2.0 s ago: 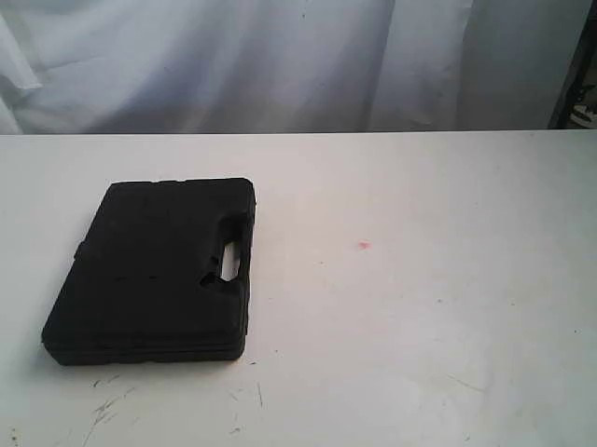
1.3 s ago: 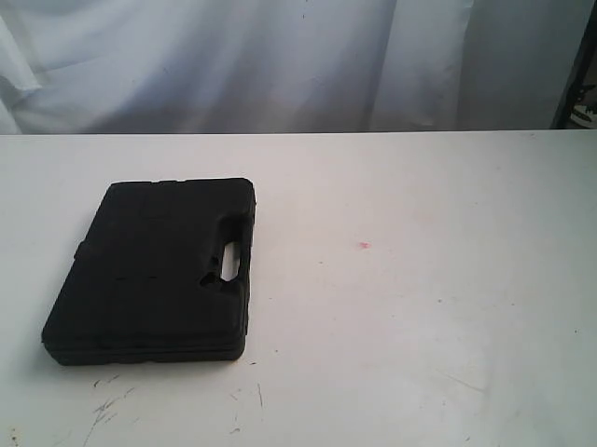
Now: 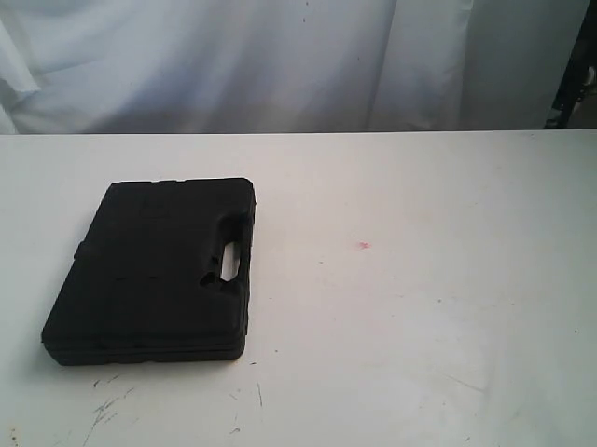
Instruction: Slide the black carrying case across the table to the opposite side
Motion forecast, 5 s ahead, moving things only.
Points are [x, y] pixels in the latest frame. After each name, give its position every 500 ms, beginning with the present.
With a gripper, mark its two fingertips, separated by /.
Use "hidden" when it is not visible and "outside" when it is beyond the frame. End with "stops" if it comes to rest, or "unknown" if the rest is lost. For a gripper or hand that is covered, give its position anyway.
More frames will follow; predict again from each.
black carrying case: [157, 267] [157, 267] [157, 267] [157, 267] [157, 267] [157, 267] [157, 267] [157, 267] [168, 266] [209, 267] [258, 264]
robot's left gripper: outside outside [83, 171]/[83, 171] [201, 187]/[201, 187] [241, 218]/[250, 218] [252, 218]/[281, 218] [241, 231]/[269, 231] [242, 248]/[269, 249] [261, 250]/[273, 249] [310, 255]/[322, 254] [355, 248]/[367, 245]

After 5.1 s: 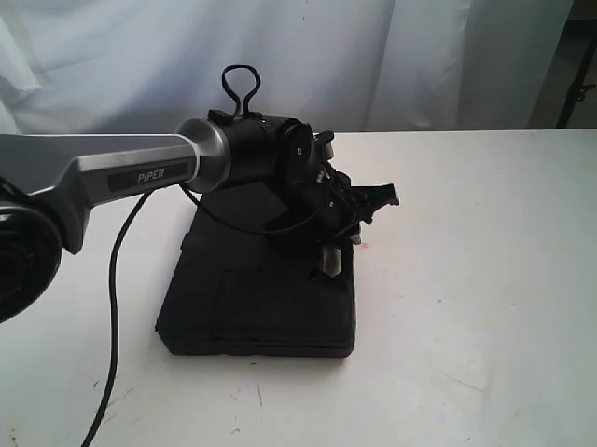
black carrying case: [268, 264] [277, 258] [292, 260] [306, 254] [311, 257] [312, 260] stops
robot's left gripper: [357, 245]/[369, 241] [367, 236]/[378, 232] [386, 238]/[397, 234] [398, 229]/[410, 225] [398, 230]/[416, 223] [396, 227]/[432, 211] [408, 157]/[414, 156] [350, 119]/[350, 119] [268, 145]/[268, 145] [207, 211]/[207, 211] [177, 221]/[177, 221]

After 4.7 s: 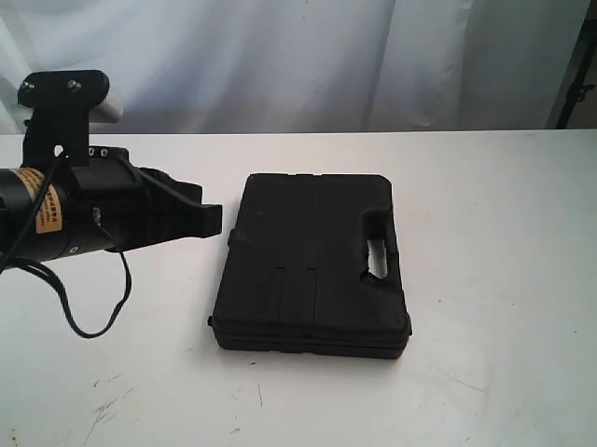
robot's left gripper: [203, 201]/[203, 201] [140, 259]/[140, 259] [10, 263]/[10, 263] outside outside outside outside stops

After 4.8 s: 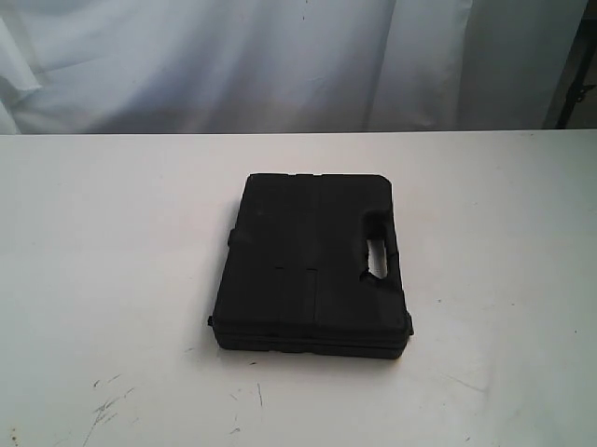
robot's right gripper: outside outside outside outside [561, 228]/[561, 228] [552, 223]/[552, 223] [470, 210]/[470, 210] [382, 210]/[388, 210] [344, 228]/[373, 227] [345, 248]/[372, 245] [348, 256]/[368, 253]

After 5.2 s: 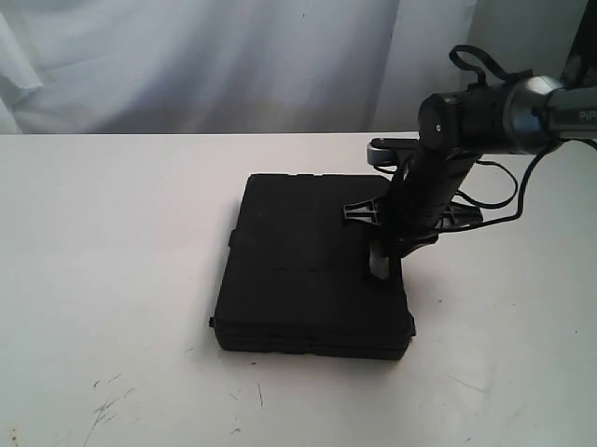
black carrying case: [314, 264] [359, 273] [423, 273] [460, 268] [469, 267] stops
robot's right gripper: [351, 257]/[365, 256] [391, 259]/[404, 258] [457, 255]/[471, 253] [493, 249]/[507, 248] [498, 246]/[512, 243] [486, 244]/[519, 238] [487, 205]/[525, 202] [517, 93]/[517, 93] outside outside outside

